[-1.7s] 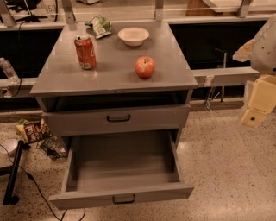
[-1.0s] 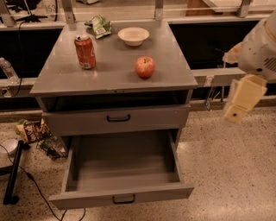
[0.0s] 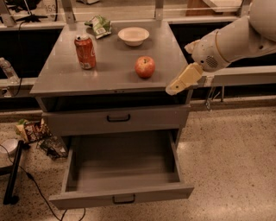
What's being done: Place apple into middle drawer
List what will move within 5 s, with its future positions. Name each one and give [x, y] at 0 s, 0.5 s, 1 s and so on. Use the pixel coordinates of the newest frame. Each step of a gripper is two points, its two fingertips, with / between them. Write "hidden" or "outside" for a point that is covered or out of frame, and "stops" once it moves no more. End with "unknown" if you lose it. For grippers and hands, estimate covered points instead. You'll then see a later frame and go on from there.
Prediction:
red apple: [145, 67] [145, 67] [145, 67] [145, 67] [145, 67] [145, 67] [144, 67] [146, 73] [150, 86] [151, 102] [148, 125]
robot gripper: [168, 92]/[185, 48] [164, 89]/[184, 49] [157, 84]/[179, 48] [148, 80]/[171, 49] [141, 80]/[162, 52] [136, 77]/[152, 55] [134, 73]/[140, 60] [136, 80]/[142, 65] [141, 94]/[146, 78] [142, 111]/[147, 93] [138, 134]/[144, 116]

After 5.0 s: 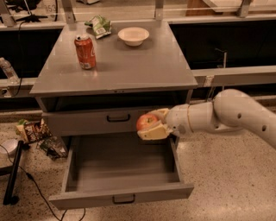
red apple: [148, 125] [148, 128] [146, 134] [138, 150] [131, 166] [128, 168] [128, 170] [130, 172] [130, 175] [131, 178] [132, 177]
robot gripper: [138, 134]/[144, 116] [138, 136]/[144, 120] [136, 141]/[142, 126] [129, 157]/[135, 142] [122, 173]/[128, 158] [120, 176]/[125, 160] [121, 177]/[126, 162] [122, 180]/[127, 163] [126, 183]/[137, 158] [133, 178]/[146, 153] [144, 161]/[149, 153]

